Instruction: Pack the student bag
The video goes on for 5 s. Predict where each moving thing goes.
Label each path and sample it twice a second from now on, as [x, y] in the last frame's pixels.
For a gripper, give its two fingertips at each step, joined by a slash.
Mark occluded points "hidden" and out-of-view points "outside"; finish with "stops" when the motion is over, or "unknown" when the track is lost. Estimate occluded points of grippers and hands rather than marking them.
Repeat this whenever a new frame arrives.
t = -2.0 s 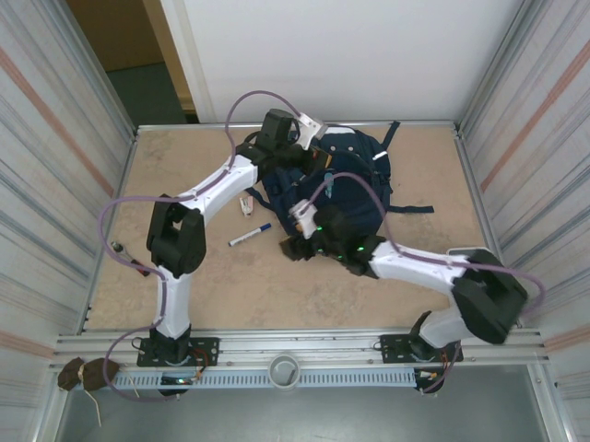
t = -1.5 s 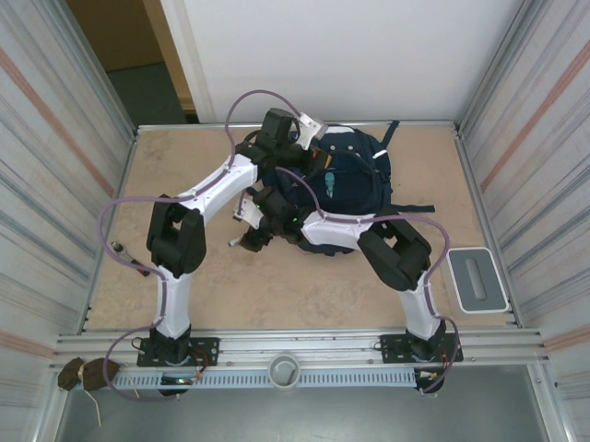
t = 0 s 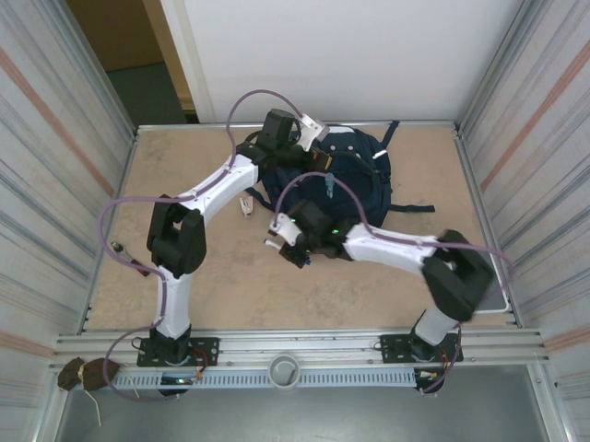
white marker with blue cap: [288, 251] [340, 201] [338, 187] [339, 184] [338, 188] [335, 191] [322, 193] [315, 195] stops
teal correction tape: [329, 184] [329, 184] [330, 184] [332, 182] [332, 185] [329, 187] [317, 190] [312, 190] stops
robot's left gripper: [330, 160]/[330, 161] [330, 161]/[330, 161] [330, 161]/[331, 162] [331, 164]/[331, 164] [327, 171]/[328, 171] [321, 173]/[322, 174] [259, 177]/[274, 182] [235, 205]/[259, 207] [240, 205]/[257, 205] [233, 206]/[254, 204] [227, 209]/[248, 207]
robot's right gripper: [283, 249]/[284, 247] [337, 195]/[339, 195] [344, 175]/[345, 176] [350, 173]/[356, 180] [351, 181]/[367, 186] [343, 173]/[368, 163] [326, 170]/[327, 169] [322, 172]/[323, 171] [324, 172]/[325, 171] [328, 173]/[329, 173] [330, 174]/[331, 173]

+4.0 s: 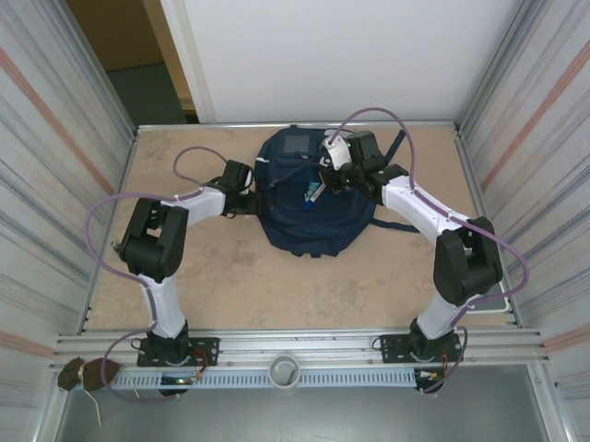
navy backpack: [315, 191] [315, 191] [315, 191] [315, 191] [318, 190] [318, 189] [320, 188] [321, 188] [333, 195] [340, 196] [347, 196]
robot's left gripper: [240, 205]/[257, 205] [233, 206]/[254, 204] [227, 209]/[248, 207] [238, 206]/[246, 206] [298, 185]/[307, 186] [286, 177]/[306, 183] [257, 178]/[279, 181] [271, 172]/[291, 176] [300, 215]/[317, 220] [329, 221]/[345, 234] [319, 183]/[335, 193]
robot's right gripper: [324, 172]/[325, 171] [328, 173]/[329, 173] [330, 174]/[331, 173] [329, 175]/[330, 174] [331, 161]/[332, 160] [332, 160]/[333, 159] [341, 199]/[351, 198] [358, 189]/[371, 195] [344, 169]/[354, 173] [322, 161]/[334, 162] [388, 176]/[402, 184]

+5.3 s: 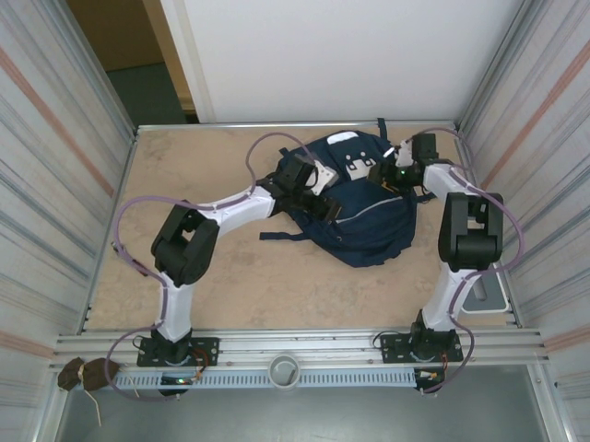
navy backpack: [351, 196] [313, 190] [298, 187] [298, 187] [299, 186] [300, 184] [301, 184] [301, 185] [301, 185] [301, 188] [301, 192]
robot's left gripper: [323, 200]/[337, 210] [300, 225]/[312, 237] [279, 193]/[285, 217] [293, 195]/[291, 215] [294, 196]/[291, 212] [302, 200]/[302, 203] [307, 205]/[307, 206] [307, 206]/[307, 207] [303, 205]/[303, 206] [303, 206]/[303, 207] [317, 206]/[316, 227]
robot's right gripper: [369, 177]/[381, 184] [311, 165]/[322, 166] [317, 177]/[331, 177] [340, 214]/[352, 217] [351, 199]/[359, 201] [351, 200]/[361, 202] [320, 221]/[330, 219] [315, 216]/[324, 214] [317, 214]/[318, 214] [344, 214]/[345, 214] [338, 220]/[339, 220]

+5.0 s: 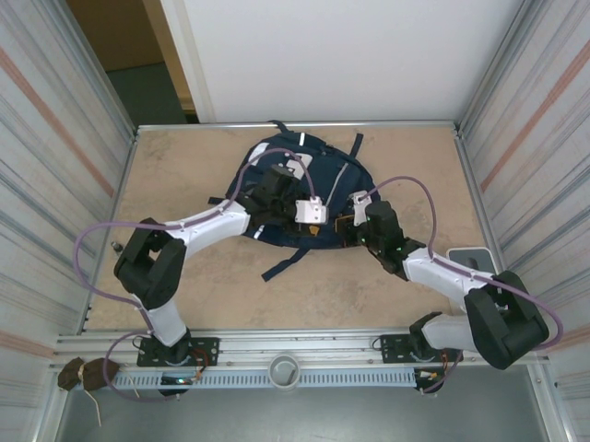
navy backpack: [301, 192] [301, 198] [301, 201] [301, 203] [301, 203] [301, 203] [298, 206] [293, 208] [290, 209] [289, 212] [287, 217]
robot's left gripper: [318, 207]/[316, 227] [315, 215]/[315, 217] [292, 206]/[294, 224] [308, 214]/[311, 235] [285, 213]/[286, 217] [301, 214]/[305, 235] [309, 218]/[310, 221] [284, 210]/[287, 223] [308, 209]/[310, 224] [300, 219]/[300, 220] [286, 217]/[287, 219]
robot's right gripper: [338, 220]/[338, 220] [338, 220]/[338, 220] [342, 215]/[342, 215] [327, 221]/[327, 221] [350, 213]/[350, 213] [336, 215]/[336, 215] [330, 220]/[331, 220] [336, 217]/[336, 217] [325, 223]/[326, 222] [326, 220]/[327, 219] [326, 208]/[326, 208]

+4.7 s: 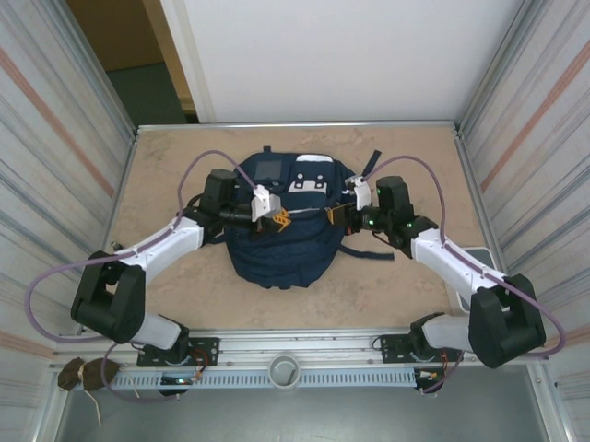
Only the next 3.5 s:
robot's left gripper: [289, 220]/[289, 221] [290, 220]/[290, 222] [321, 225]/[321, 227] [277, 188]/[289, 211] [179, 190]/[211, 194] [174, 195]/[206, 197] [182, 207]/[213, 209] [182, 206]/[213, 209]
robot's right gripper: [332, 212]/[332, 212] [332, 209]/[338, 207] [374, 202]/[390, 202] [391, 193]/[423, 197] [411, 197]/[445, 207] [407, 203]/[439, 211] [398, 203]/[429, 208] [397, 202]/[428, 207]

